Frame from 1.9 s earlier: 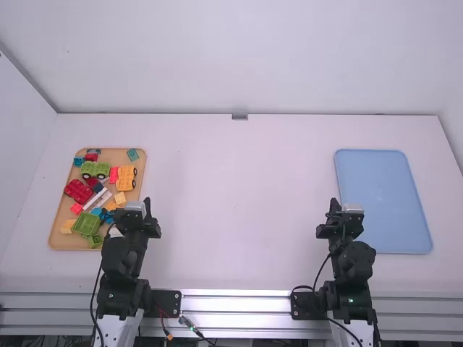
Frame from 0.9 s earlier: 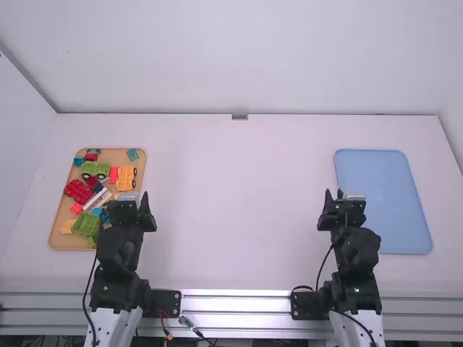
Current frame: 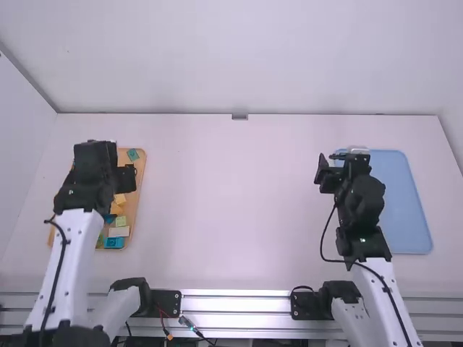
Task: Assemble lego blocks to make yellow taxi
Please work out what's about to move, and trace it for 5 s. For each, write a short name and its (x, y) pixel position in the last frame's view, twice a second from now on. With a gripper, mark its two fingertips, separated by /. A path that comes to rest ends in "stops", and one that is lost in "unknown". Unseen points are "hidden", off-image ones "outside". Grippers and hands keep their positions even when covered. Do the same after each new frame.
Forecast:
yellow wheeled lego chassis: (126, 178) (126, 178) (126, 178) (126, 178) (126, 178) (126, 178) (126, 178) (126, 178) (125, 173) (161, 167) (194, 174)
robot's left gripper: (99, 176)/(128, 173) (92, 173)/(124, 173) (104, 179)/(133, 180) (105, 182)/(133, 182) (112, 182)/(133, 181) (114, 183)/(135, 183) (116, 185)/(136, 184) (118, 185)/(135, 184) (117, 180)/(133, 180) (135, 165)/(151, 168) (219, 187)/(222, 203)
robot's right gripper: (321, 154)/(351, 155) (317, 140)/(352, 141) stops

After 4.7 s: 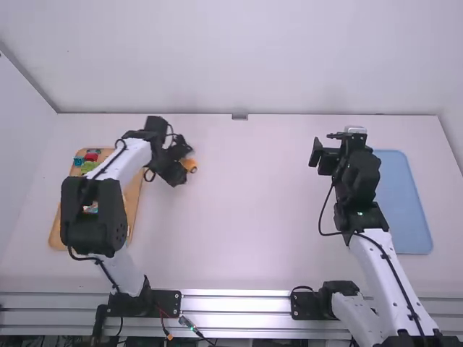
yellow wheeled lego chassis: (184, 166) (200, 180) (216, 195) (232, 210) stops
robot's left gripper: (174, 171)/(185, 181) (231, 196)/(232, 212) (225, 202)/(227, 218) (224, 190)/(227, 216) (173, 169)/(190, 187) (106, 182)/(134, 181) (62, 204)/(91, 193) (36, 239)/(68, 226) (44, 228)/(74, 224) (42, 220)/(69, 220) (46, 223)/(69, 223)
robot's right gripper: (316, 139)/(352, 140) (316, 141)/(351, 142) (316, 141)/(351, 142) (316, 140)/(351, 141) (316, 139)/(351, 141) (317, 136)/(353, 137) (318, 130)/(355, 132) (319, 126)/(356, 127) (314, 127)/(351, 126) stops

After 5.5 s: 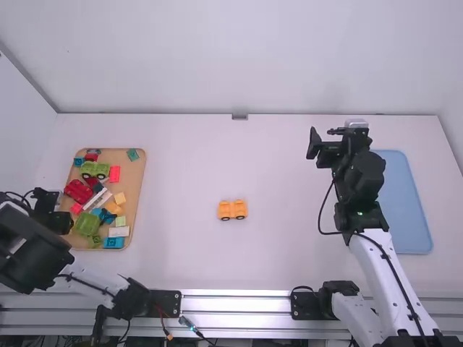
yellow sloped lego brick: (68, 227) hidden hidden hidden hidden hidden hidden hidden hidden (71, 196) (100, 163)
robot's left gripper: (52, 224)/(73, 224) (60, 228)/(78, 227) (66, 228)/(81, 227) (63, 231)/(78, 230) (62, 229)/(75, 228) (63, 229)/(76, 228) (64, 228)/(77, 227) (66, 229)/(77, 228) (68, 228)/(75, 228) (63, 211)/(71, 210) (101, 160)/(109, 163)
robot's right gripper: (313, 128)/(349, 127) (312, 128)/(349, 127) (312, 129)/(349, 127) (312, 129)/(349, 128) (312, 129)/(348, 127) (312, 128)/(349, 127) (312, 129)/(349, 127) (312, 129)/(348, 128) (308, 130)/(344, 127) (310, 124)/(347, 122) (284, 121)/(313, 115)

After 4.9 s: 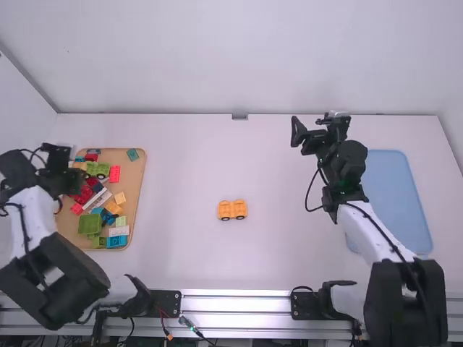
yellow sloped lego brick: (80, 167) (182, 147) (219, 146) (233, 151) (233, 153) (233, 154) (233, 150) (232, 147) (232, 147) (233, 147) (239, 147)
robot's left gripper: (74, 173)/(83, 173) (179, 148)/(184, 153) (220, 145)/(222, 152) (234, 151)/(235, 158) (235, 154)/(235, 161) (235, 155)/(235, 162) (234, 150)/(235, 157) (233, 145)/(234, 153) (233, 145)/(234, 153) stops
robot's right gripper: (294, 117)/(325, 114) (267, 136)/(288, 123) (255, 154)/(258, 131) (239, 164)/(237, 145) (237, 161)/(236, 148) (235, 160)/(234, 150) (236, 159)/(235, 144) (239, 154)/(238, 139) (237, 153)/(236, 140) (234, 154)/(233, 142) (234, 151)/(233, 143)

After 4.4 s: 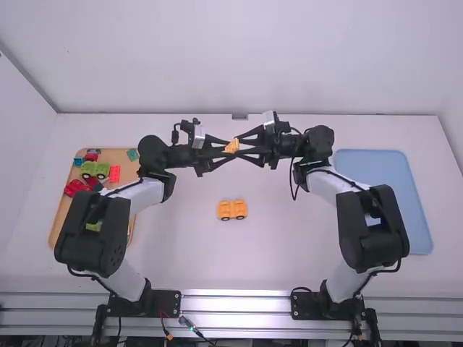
yellow sloped lego brick: (232, 147) (238, 147) (243, 147) (248, 147) (264, 173) (274, 190) (272, 193) (271, 197) (273, 205) (268, 206) (267, 207)
robot's left gripper: (233, 145)/(234, 153) (233, 146)/(234, 154) (233, 143)/(236, 167) (216, 144)/(231, 160) (181, 122)/(202, 134) (176, 124)/(197, 135) (175, 122)/(197, 133) (175, 126)/(197, 136) stops
robot's right gripper: (236, 153)/(235, 140) (234, 151)/(233, 143) (237, 145)/(237, 138) (245, 143)/(250, 140) (267, 166)/(274, 162) (269, 187)/(277, 187) (276, 186)/(283, 189) (272, 190)/(278, 195) (274, 199)/(278, 205) (270, 203)/(272, 209) (267, 196)/(274, 216)

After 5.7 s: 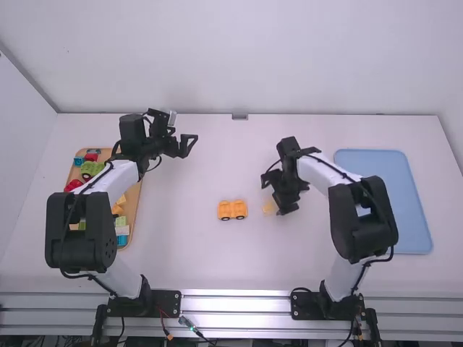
robot's left gripper: (175, 129)/(197, 137) (175, 130)/(197, 138) (171, 130)/(194, 137) (190, 144)/(204, 163) (221, 166)/(225, 194) (222, 173)/(226, 201) (227, 175)/(230, 203) stops
robot's right gripper: (264, 188)/(278, 213) (261, 156)/(286, 169) (281, 131)/(309, 123) (262, 175)/(266, 149) (260, 191)/(256, 163) (262, 199)/(260, 171) (267, 205)/(265, 177) (257, 198)/(256, 171) (262, 198)/(263, 171) (266, 202)/(264, 174) (267, 215)/(263, 190)

